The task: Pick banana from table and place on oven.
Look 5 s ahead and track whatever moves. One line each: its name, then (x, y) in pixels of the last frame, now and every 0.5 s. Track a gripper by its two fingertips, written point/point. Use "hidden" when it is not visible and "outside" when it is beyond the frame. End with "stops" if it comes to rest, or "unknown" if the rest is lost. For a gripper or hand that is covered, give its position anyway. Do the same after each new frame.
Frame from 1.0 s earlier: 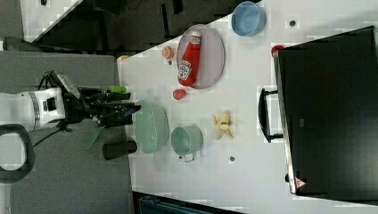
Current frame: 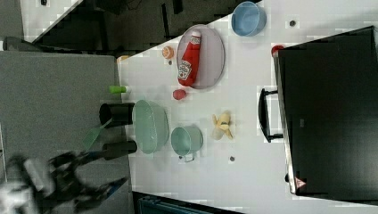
yellow plush peeled banana: (222, 125) (222, 125) (222, 125) (222, 125) (220, 125) (218, 125) (207, 125) (183, 123) (159, 121) (171, 121) (246, 125)
black robot gripper: (108, 153)/(128, 178) (167, 135)/(182, 155) (193, 124)/(207, 140) (206, 120)/(220, 136) (210, 122)/(221, 135) (211, 124)/(220, 133) (202, 125)/(210, 132) (177, 123)/(186, 132) (152, 122)/(162, 131) (164, 122)/(174, 133) (240, 127)/(250, 138)

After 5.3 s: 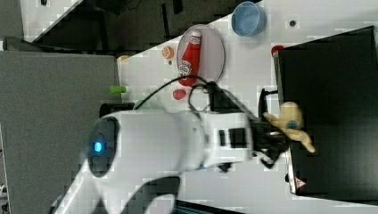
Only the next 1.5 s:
yellow plush peeled banana: (288, 128) (300, 127) (313, 127) (320, 127)
black robot gripper: (282, 130)/(293, 140) (257, 122)/(275, 136) (232, 113)/(258, 133) (219, 108)/(248, 131)

